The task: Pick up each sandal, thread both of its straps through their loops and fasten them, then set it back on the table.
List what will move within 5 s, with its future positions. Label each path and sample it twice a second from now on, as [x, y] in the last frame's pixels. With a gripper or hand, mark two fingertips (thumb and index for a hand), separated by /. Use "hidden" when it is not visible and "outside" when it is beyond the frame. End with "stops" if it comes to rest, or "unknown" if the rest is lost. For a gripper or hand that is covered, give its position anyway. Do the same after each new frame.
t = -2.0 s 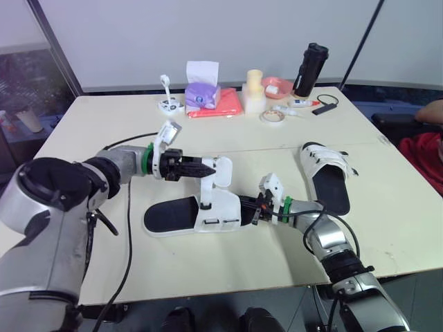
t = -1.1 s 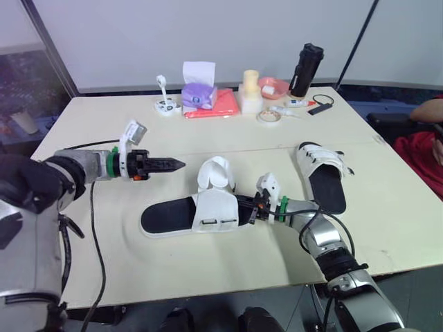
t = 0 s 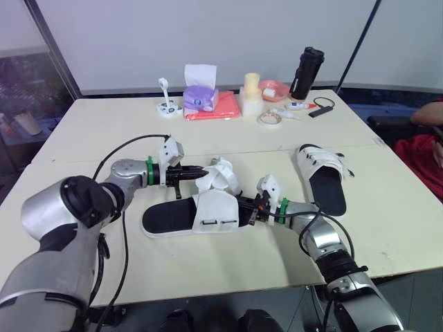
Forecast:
left gripper: [209, 172]/[204, 168] [199, 175]/[194, 177] [188, 185]/[186, 190] [184, 176]/[181, 182] [183, 150]/[176, 169] [189, 151]/[183, 170] [196, 153]/[190, 172] [200, 157]/[195, 173] [204, 163]/[199, 173] [209, 170]/[204, 176] [217, 184]/[213, 186]
human hand on the right: [437, 143]/[435, 152] [433, 141]/[431, 150] [431, 142]/[429, 150] [431, 141]/[428, 149] [429, 141]/[428, 149] stops

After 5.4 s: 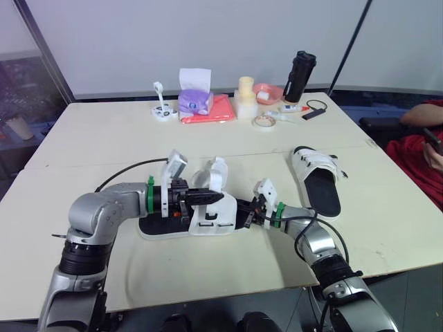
left gripper: [224, 196]/[219, 194] [221, 201]/[216, 198] [219, 205]/[214, 202] [220, 206]/[215, 204] [220, 210]/[216, 208] [221, 215]/[216, 212] [223, 217]/[217, 214] [221, 217]/[215, 212] [223, 215]/[216, 209] [224, 218]/[215, 214] [221, 225]/[211, 221]

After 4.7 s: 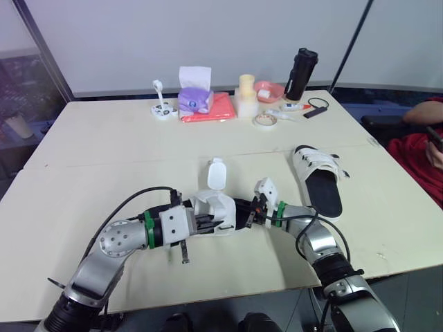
left gripper: [224, 221]/[214, 217] [219, 228]/[209, 223] [203, 242]/[196, 227] [193, 254]/[187, 230] [203, 255]/[195, 230] [210, 252]/[201, 232] [203, 252]/[198, 248] [199, 268]/[195, 264] [197, 275]/[194, 272] [204, 244]/[200, 243] [210, 213]/[207, 215]

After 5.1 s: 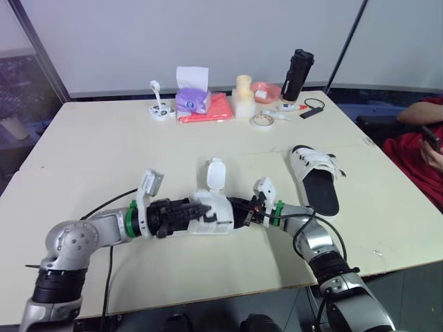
left gripper: [211, 207]/[208, 209] [206, 179]/[204, 181] [204, 171]/[201, 174] [213, 182]/[208, 175] [223, 191]/[217, 179] [226, 187]/[223, 185] [227, 176]/[226, 179] [212, 155]/[210, 158] [194, 169]/[193, 173] [202, 164]/[201, 168] [210, 159]/[208, 162]
human hand on the right: [423, 141]/[421, 149] [423, 143]/[421, 151] [424, 154]/[416, 160] [420, 162]/[409, 169] [417, 156]/[410, 165] [422, 140]/[419, 147] stops
human hand on the left: outside [417, 131]/[407, 127] [402, 137]/[392, 133] [380, 141]/[372, 137] [383, 137]/[376, 132] [418, 127]/[411, 124] outside outside outside outside outside

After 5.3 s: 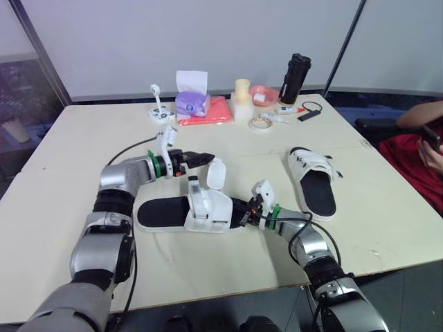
left gripper: [215, 156]/[213, 159] [222, 152]/[218, 157] [228, 150]/[223, 155] [225, 158]/[220, 163] [218, 166]/[214, 177] [221, 153]/[218, 181] [222, 186]/[215, 186] [228, 212]/[217, 190] [245, 201]/[240, 199] [235, 186]/[231, 187] [232, 189]/[229, 189]

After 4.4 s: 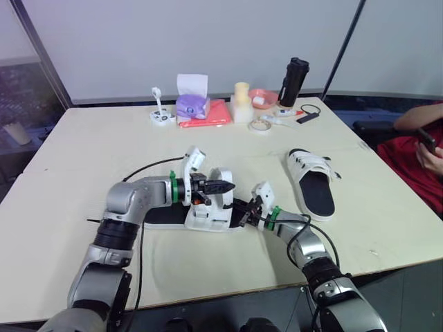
left gripper: [235, 186]/[232, 186] [233, 188]/[229, 189] [230, 191]/[227, 191] [228, 194]/[226, 196] [229, 202]/[226, 201] [227, 211]/[223, 209] [228, 220]/[221, 207] [219, 240]/[211, 219] [220, 249]/[212, 228] [228, 236]/[220, 223] [221, 224]/[219, 222]

